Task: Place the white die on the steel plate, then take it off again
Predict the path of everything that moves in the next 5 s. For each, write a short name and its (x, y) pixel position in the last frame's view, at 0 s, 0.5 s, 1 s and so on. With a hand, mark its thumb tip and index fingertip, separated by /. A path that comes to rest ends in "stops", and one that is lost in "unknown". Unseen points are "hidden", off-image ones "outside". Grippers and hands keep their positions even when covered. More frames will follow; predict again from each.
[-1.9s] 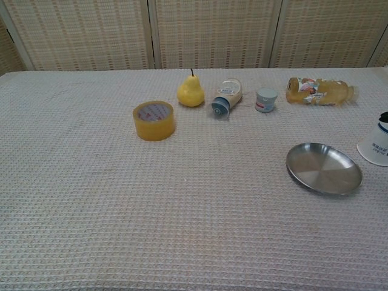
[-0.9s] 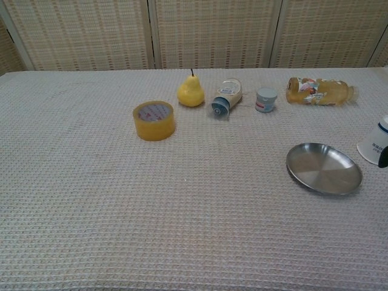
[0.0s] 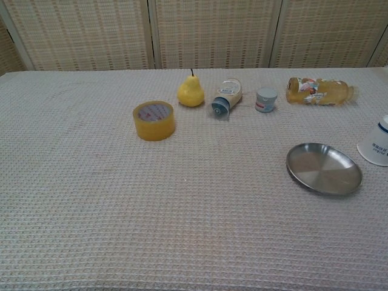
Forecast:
white die: hidden hidden hidden hidden hidden (358, 169) (325, 167) (314, 168) stops
five-fingered robot hand: outside outside outside outside outside (362, 175)/(354, 161) (341, 174)/(331, 154) (360, 156)/(346, 130) (387, 130)/(373, 102) (387, 141)/(379, 113) (387, 140)/(380, 115)

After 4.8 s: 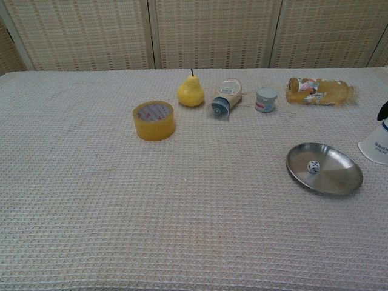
white paper cup: (380, 141) (379, 130) (347, 138) (338, 153) (337, 154) (338, 160) (346, 157) (347, 155) (353, 150) (346, 159) (352, 151)
round steel plate: (324, 169) (324, 169) (324, 169) (327, 169) (328, 169) (329, 169) (334, 172) (338, 169) (338, 169) (339, 169) (343, 167)
five-fingered robot hand: (387, 144)/(380, 119) (387, 135)/(381, 109) (356, 140)/(343, 115) (345, 154)/(330, 131) (339, 156)/(325, 135) (329, 166)/(316, 149) (337, 164)/(325, 146) (339, 162)/(327, 144) (345, 157)/(333, 139) (338, 163)/(326, 146) (344, 156)/(332, 139)

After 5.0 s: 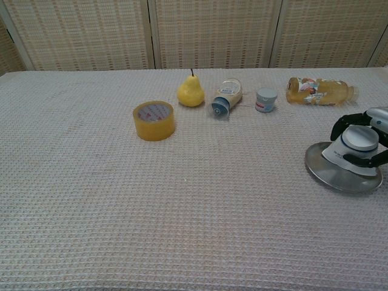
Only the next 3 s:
white paper cup: (352, 151) (346, 161) (350, 148) (386, 135) (387, 147) (386, 154) (386, 154)
five-fingered robot hand: (344, 156)/(332, 139) (337, 166)/(324, 150) (341, 154)/(330, 136) (387, 145)/(379, 123) (387, 156)/(387, 133) (387, 145)/(379, 116) (387, 130)/(372, 96)

